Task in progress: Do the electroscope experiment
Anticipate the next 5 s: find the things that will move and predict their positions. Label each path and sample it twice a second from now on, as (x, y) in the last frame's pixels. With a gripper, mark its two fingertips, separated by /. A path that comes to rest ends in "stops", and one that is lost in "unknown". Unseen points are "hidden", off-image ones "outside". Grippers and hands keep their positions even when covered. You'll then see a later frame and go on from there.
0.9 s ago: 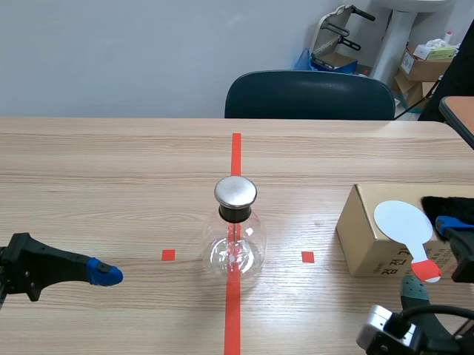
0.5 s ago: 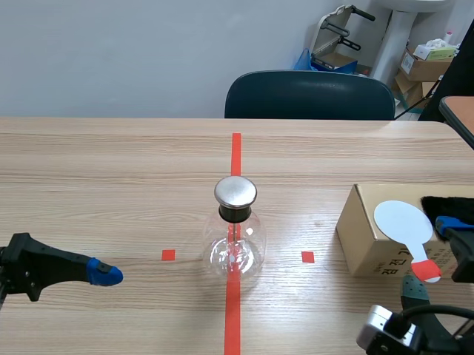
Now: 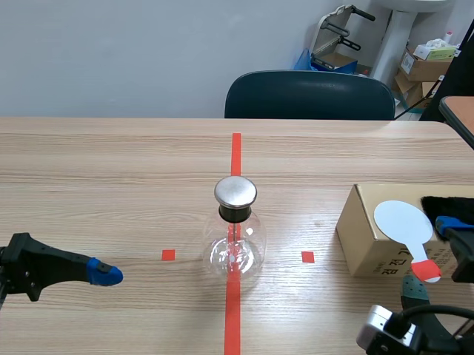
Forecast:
robot's left gripper: (118, 286)/outside (118, 283)/outside (117, 273)/(111, 354) (109, 196)/(128, 241) (47, 177)/(70, 213) (13, 195)/(41, 227) (12, 195)/(51, 223) outside/(52, 219) (48, 212)/(98, 230) stops
robot's right gripper: (409, 283)/(444, 231) (409, 283)/(444, 231) (409, 283)/(444, 231) (409, 289)/(443, 236) (472, 308)/outside (393, 186)/outside (345, 165)/(416, 124) (343, 171)/(414, 134) stops

